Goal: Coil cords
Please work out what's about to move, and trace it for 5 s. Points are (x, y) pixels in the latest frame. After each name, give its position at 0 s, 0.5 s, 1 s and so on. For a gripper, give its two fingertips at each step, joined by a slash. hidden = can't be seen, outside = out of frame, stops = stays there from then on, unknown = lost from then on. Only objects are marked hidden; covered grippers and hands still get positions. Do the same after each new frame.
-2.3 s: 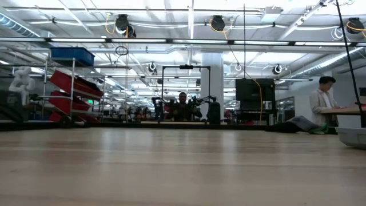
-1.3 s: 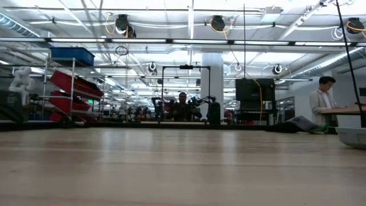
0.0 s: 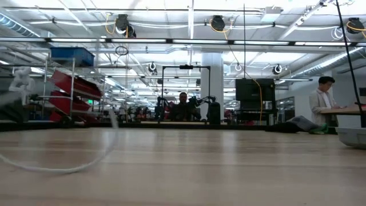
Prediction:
white cord: (63, 132) (58, 144) (53, 153) (49, 151) (48, 151) (48, 151) (48, 151) (48, 151) (48, 150) (49, 149) (62, 135)

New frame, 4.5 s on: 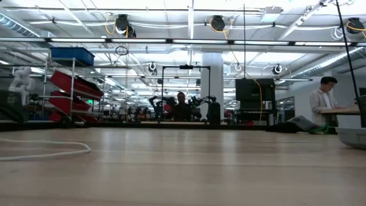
white cord: (49, 149) (62, 135) (75, 120) (66, 114) (100, 110) (101, 101) (78, 88) (68, 79) (67, 73) (66, 67) (68, 66)

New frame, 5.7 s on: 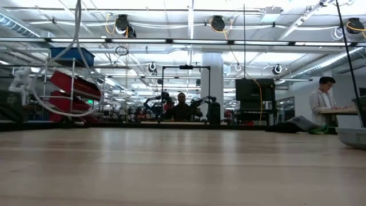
white cord: (70, 66) (79, 66) (88, 66) (87, 67) (82, 68) (80, 71) (88, 80) (96, 90) (114, 96) (121, 90) (141, 93)

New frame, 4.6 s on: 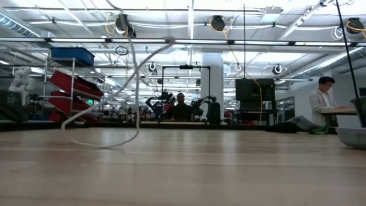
white cord: (120, 89) (146, 94) (132, 96) (119, 97) (114, 94) (122, 94) (139, 87) (136, 67) (133, 46) (150, 23) (136, 13)
right gripper: outside (121, 27)/(142, 30) outside outside (109, 1)/(114, 5) (98, 2)/(110, 6) outside outside outside outside outside

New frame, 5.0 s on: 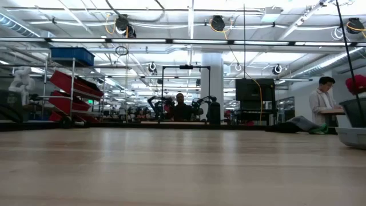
white cord: (136, 13) hidden (114, 6) hidden hidden hidden (71, 29) hidden (33, 11) (42, 23) hidden

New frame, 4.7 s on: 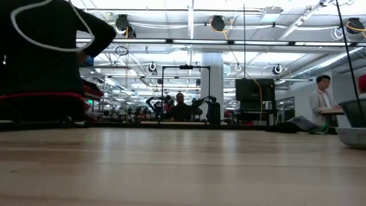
white cord: (51, 26) hidden (45, 17) (48, 26) (43, 9) (67, 55) (65, 61) (57, 58) (49, 55) (54, 46) (44, 50)
black mesh basket: (355, 113) (355, 113) (356, 113) (357, 112) (356, 110) (351, 110) (348, 110) (347, 110) stops
right gripper: outside outside outside outside outside outside outside outside (79, 56)/(85, 64) (70, 36)/(75, 43) (56, 38)/(61, 47)

